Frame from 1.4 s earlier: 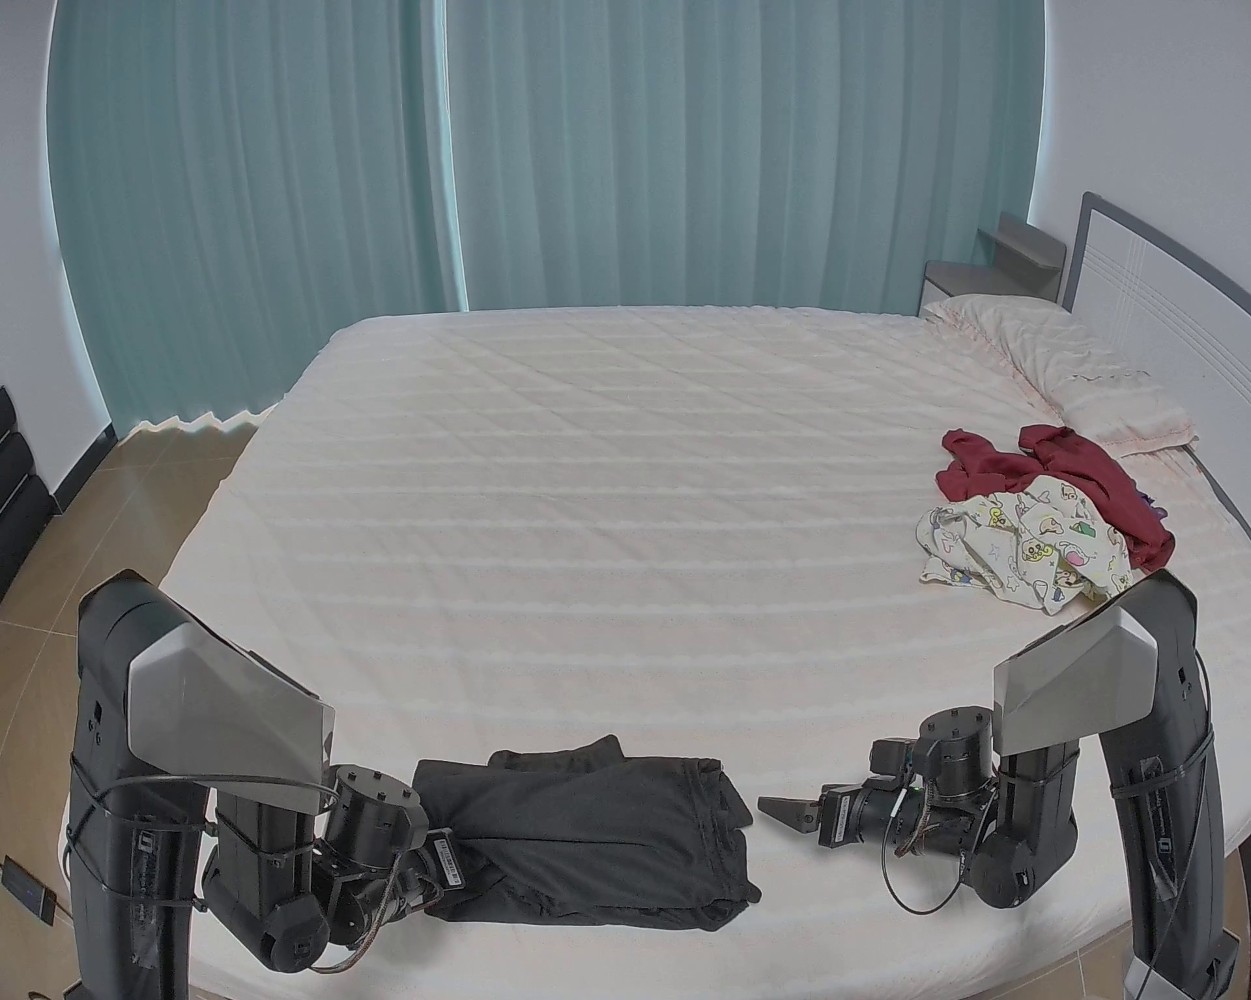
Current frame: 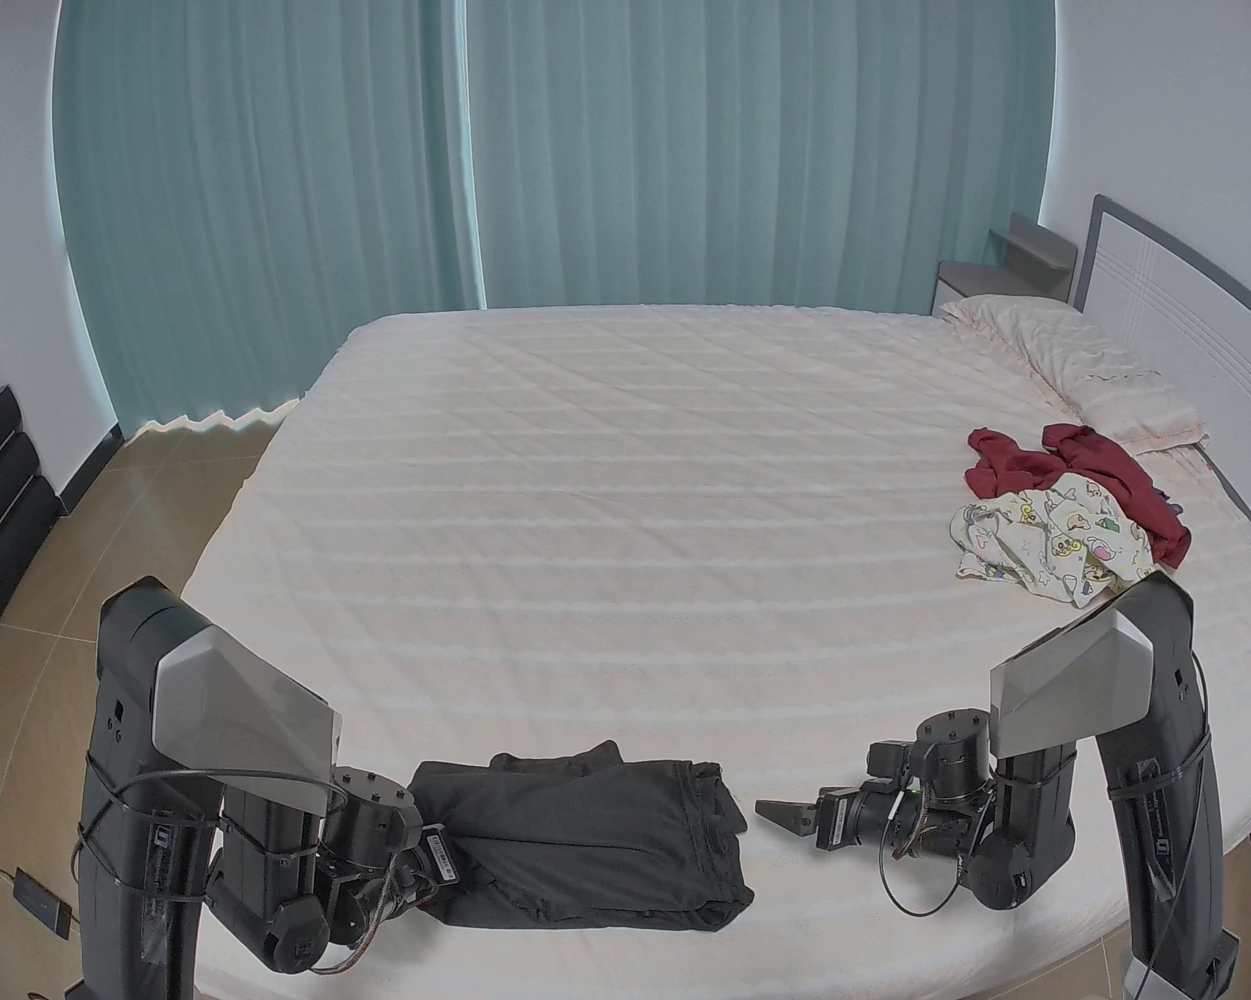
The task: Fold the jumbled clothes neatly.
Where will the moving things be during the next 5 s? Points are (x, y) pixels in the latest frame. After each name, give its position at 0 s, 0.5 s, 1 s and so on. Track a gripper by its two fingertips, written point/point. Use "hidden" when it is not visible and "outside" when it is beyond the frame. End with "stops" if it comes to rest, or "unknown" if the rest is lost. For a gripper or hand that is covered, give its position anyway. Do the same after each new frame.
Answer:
black folded garment: (577, 844) (576, 835) (575, 827) (574, 819) (573, 814) (577, 811) stops
robot's left gripper: (424, 837)/(432, 836) (381, 841)/(460, 815) (371, 826)/(442, 787) (368, 844)/(439, 807) (369, 850)/(441, 814) (369, 853)/(442, 818) (367, 855)/(439, 820) (368, 857)/(442, 822) (369, 859)/(442, 824) (369, 857)/(442, 823) (345, 775)/(421, 740)
robot's right gripper: (763, 799)/(826, 788) (742, 764)/(803, 765) (682, 735)/(743, 735) (636, 736)/(704, 735) (634, 735)/(700, 736) (682, 718)/(686, 718) (701, 701)/(705, 702) (703, 699)/(707, 699) (695, 707)/(719, 711) (716, 657)/(785, 677) (866, 614)/(929, 643)

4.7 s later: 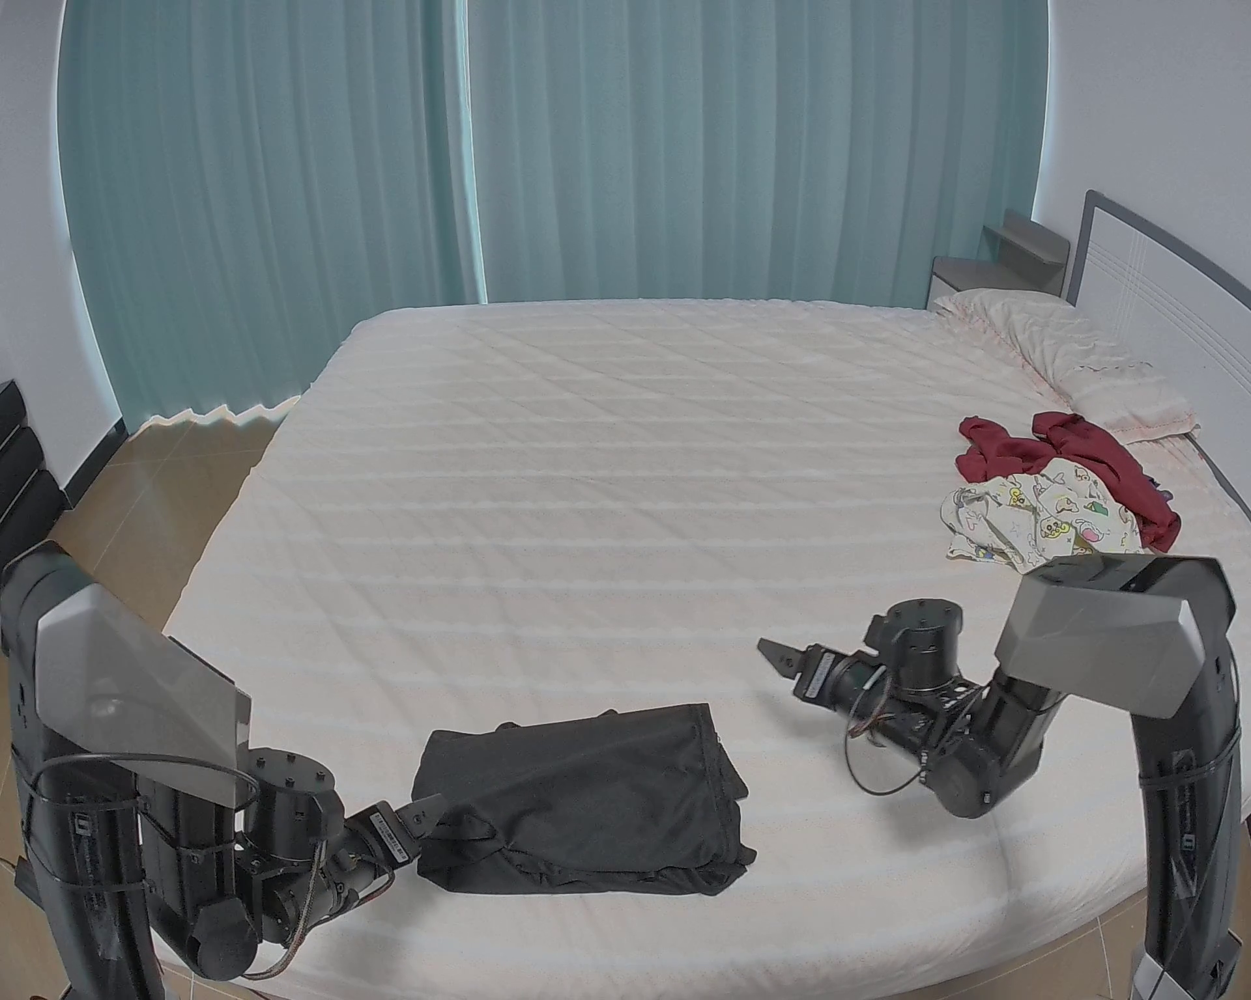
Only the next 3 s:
robot's left gripper: (365, 839)/(438, 804) (305, 715)/(381, 678) (131, 630)/(196, 582) (45, 719)/(109, 697) outside/(38, 778) (3, 803)/(78, 823) (64, 824)/(155, 888)
robot's right gripper: (766, 640)/(833, 664) (938, 571)/(996, 604) (1102, 567)/(1146, 593) (1176, 730)/(1219, 718) (1178, 833)/(1236, 798) (1166, 853)/(1238, 795) (1168, 850)/(1237, 797)

